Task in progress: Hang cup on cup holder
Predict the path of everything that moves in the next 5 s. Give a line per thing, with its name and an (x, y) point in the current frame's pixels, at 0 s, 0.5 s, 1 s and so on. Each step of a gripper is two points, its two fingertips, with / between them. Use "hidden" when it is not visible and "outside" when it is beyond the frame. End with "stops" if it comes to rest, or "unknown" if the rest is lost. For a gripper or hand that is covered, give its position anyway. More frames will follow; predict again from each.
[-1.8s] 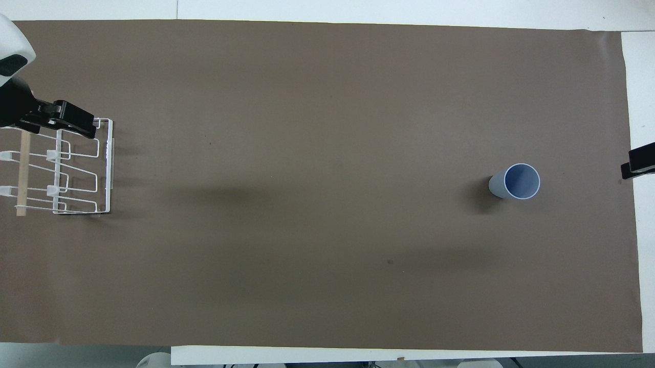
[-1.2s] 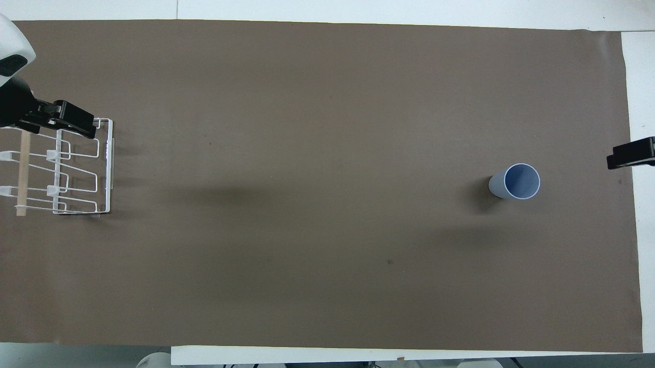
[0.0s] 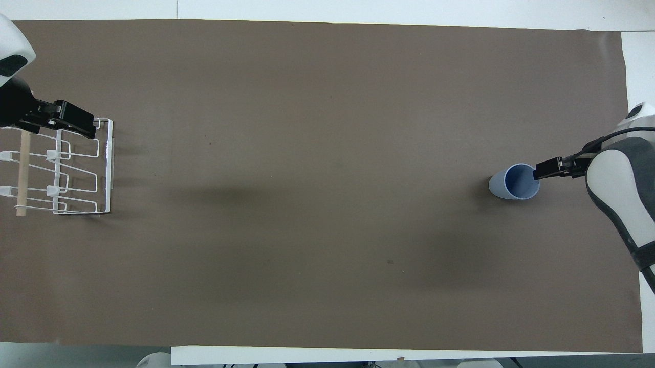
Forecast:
blue plastic cup: (515, 182) (515, 182) (514, 184) (510, 185) (468, 176) (368, 164) (281, 163) (255, 169) stops
robot's left gripper: (89, 132)/(37, 128) (89, 132)/(37, 127) (84, 133)/(31, 129) (106, 125)/(58, 137) (171, 101)/(139, 144) (210, 110)/(200, 168) (249, 133)/(245, 192) (204, 113)/(201, 167) (214, 132)/(206, 184) (236, 136)/(231, 188) (237, 138)/(233, 188)
robot's right gripper: (575, 175)/(539, 176) (558, 179)/(526, 181) (536, 184)/(527, 186) (529, 187)/(528, 187) (486, 180)/(485, 181) (383, 169)/(382, 168) (286, 175)/(285, 174) (274, 177)/(273, 176) stops

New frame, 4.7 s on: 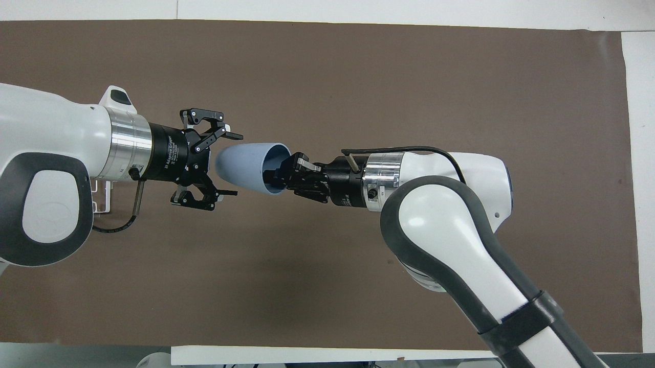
blue plastic cup: (254, 168) (255, 167) (251, 166) (224, 159) (190, 146) hidden (38, 90) (28, 95) hidden hidden (76, 128)
robot's left gripper: (237, 138)/(233, 189) (239, 140)/(235, 183) (238, 144)/(234, 180) (216, 135)/(208, 171) (138, 111)/(128, 143) (52, 76)/(34, 108) (26, 66)/(13, 98) (16, 74)/(5, 106) (25, 76)/(12, 113) (52, 69)/(30, 108) (37, 76)/outside
robot's right gripper: (271, 179)/(270, 178) (271, 179)/(270, 178) (272, 179)/(269, 176) (300, 179)/(281, 154) (448, 170)/(429, 151) (566, 185)/(528, 178) outside/(608, 171) outside/(640, 179) outside/(639, 174) outside/(624, 175) outside/(623, 177)

